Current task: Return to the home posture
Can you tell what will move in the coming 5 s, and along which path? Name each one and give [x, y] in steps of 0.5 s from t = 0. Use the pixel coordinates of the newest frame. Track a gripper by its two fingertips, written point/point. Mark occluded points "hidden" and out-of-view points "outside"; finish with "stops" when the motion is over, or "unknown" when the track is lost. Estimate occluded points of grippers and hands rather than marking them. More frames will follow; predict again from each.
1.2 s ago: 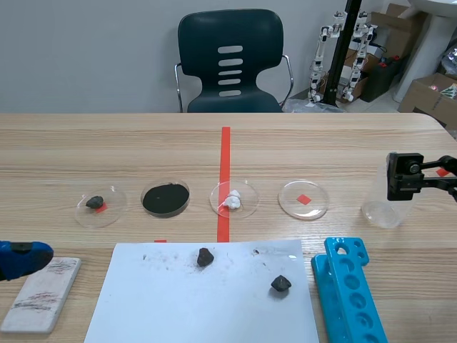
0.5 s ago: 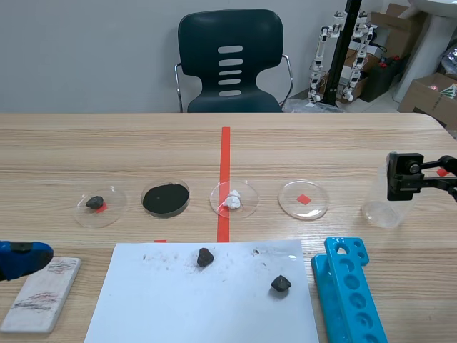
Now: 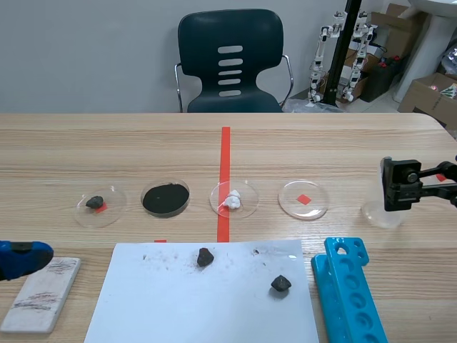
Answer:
left gripper: [51, 252]/[118, 342] [50, 250]/[117, 342] [49, 244]/[116, 342] [40, 209]/[109, 311] [28, 167]/[101, 271] [32, 174]/[103, 278] [34, 179]/[105, 282] stops
right gripper: [386, 159]/[456, 149] [372, 194]/[455, 159] [355, 285]/[439, 201] [348, 334]/[427, 227] [351, 342]/[426, 232] stops

